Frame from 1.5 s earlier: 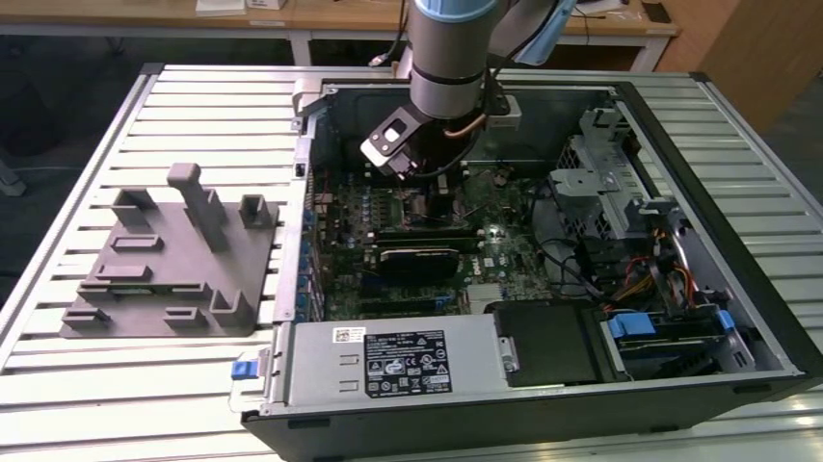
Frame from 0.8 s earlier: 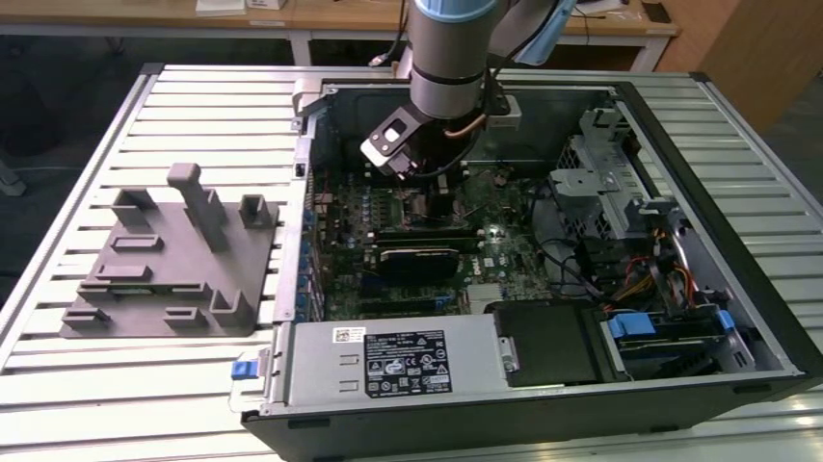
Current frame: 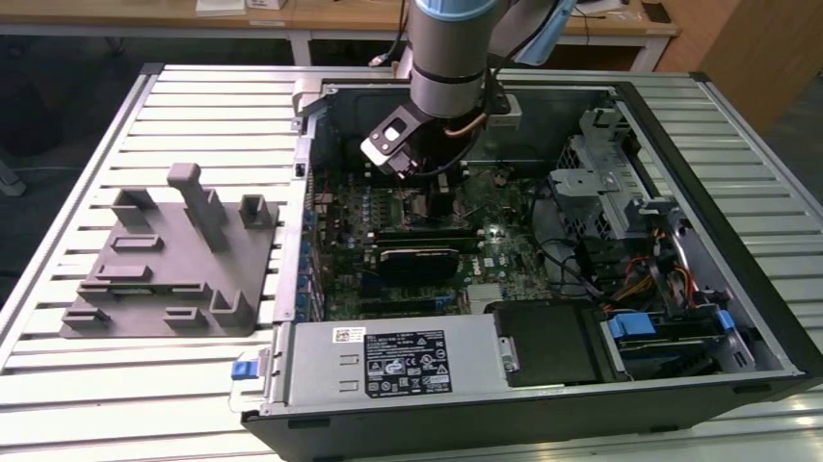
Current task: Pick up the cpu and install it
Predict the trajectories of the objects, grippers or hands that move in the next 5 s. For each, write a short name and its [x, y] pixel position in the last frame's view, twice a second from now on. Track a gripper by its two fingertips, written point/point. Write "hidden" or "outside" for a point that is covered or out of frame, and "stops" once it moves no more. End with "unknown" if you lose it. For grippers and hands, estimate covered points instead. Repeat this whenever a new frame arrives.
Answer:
gripper: [432, 226]/[428, 199] [432, 222]/[428, 195] [432, 220]/[429, 193] [432, 220]/[429, 193] [432, 217]/[429, 198] stops

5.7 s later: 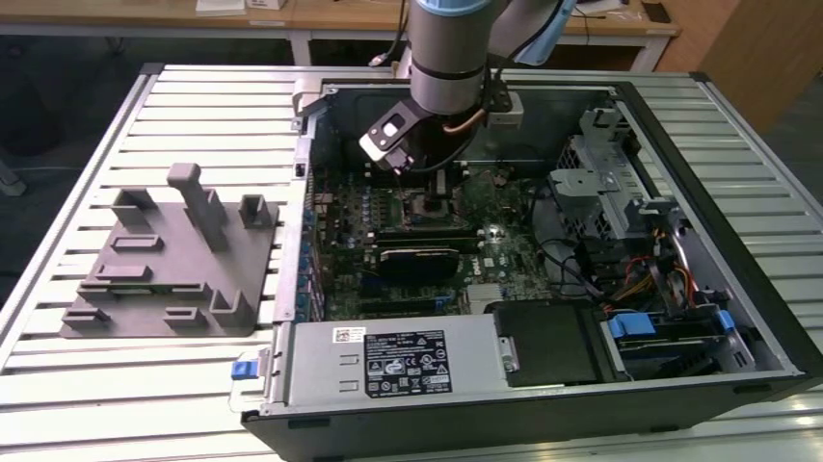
gripper: [432, 212]/[432, 212] [432, 212]/[431, 212] [431, 213]/[431, 212] [431, 213]/[431, 212] [431, 213]/[431, 213] [432, 212]/[432, 212] [432, 207]/[432, 207] [433, 201]/[433, 201] [435, 194]/[435, 194] stops

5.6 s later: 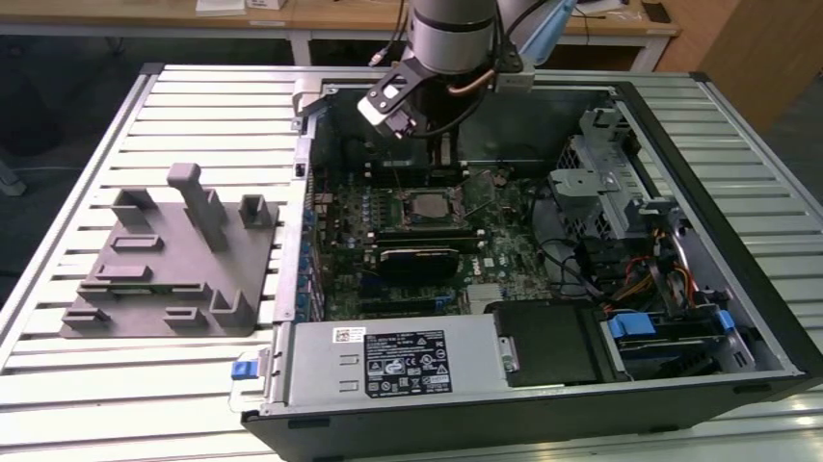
gripper: [436, 190]/[435, 189] [436, 187]/[436, 187] [436, 184]/[436, 184] [436, 183]/[436, 183] [437, 183]/[437, 183] [440, 183]/[440, 183] [445, 183]/[445, 183] [450, 183]/[450, 183] [456, 183]/[456, 183] [462, 183]/[462, 183] [467, 183]/[467, 182]

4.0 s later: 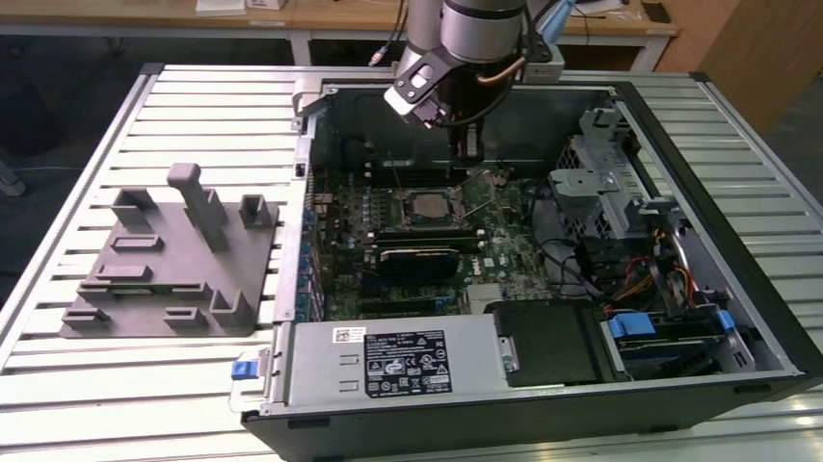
gripper: [456, 183]/[456, 183] [462, 183]/[462, 183] [467, 183]/[467, 182] [473, 183]/[473, 182] [482, 182]/[482, 182] [493, 182]/[493, 182] [502, 181]/[502, 181] [505, 182]/[505, 182] [508, 186]/[508, 185] [507, 190]/[507, 190] [506, 194]/[506, 194]

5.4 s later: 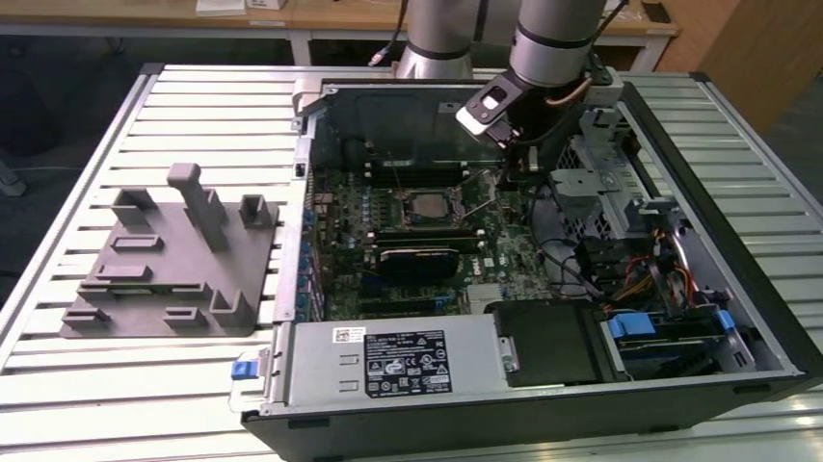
metal CPU socket load plate: [477, 191] [477, 191] [475, 190] [471, 189] [460, 187] [456, 186] [452, 187] [446, 188] [443, 192] [440, 195] [437, 199]
gripper: [506, 194]/[506, 194] [504, 194]/[504, 194] [496, 194]/[496, 194] [485, 194]/[485, 194] [470, 194]/[470, 194] [464, 194]/[464, 194] [463, 194]/[463, 194] [457, 195]/[457, 195] [448, 196]/[448, 196] [441, 198]/[441, 198] [436, 201]/[436, 201]

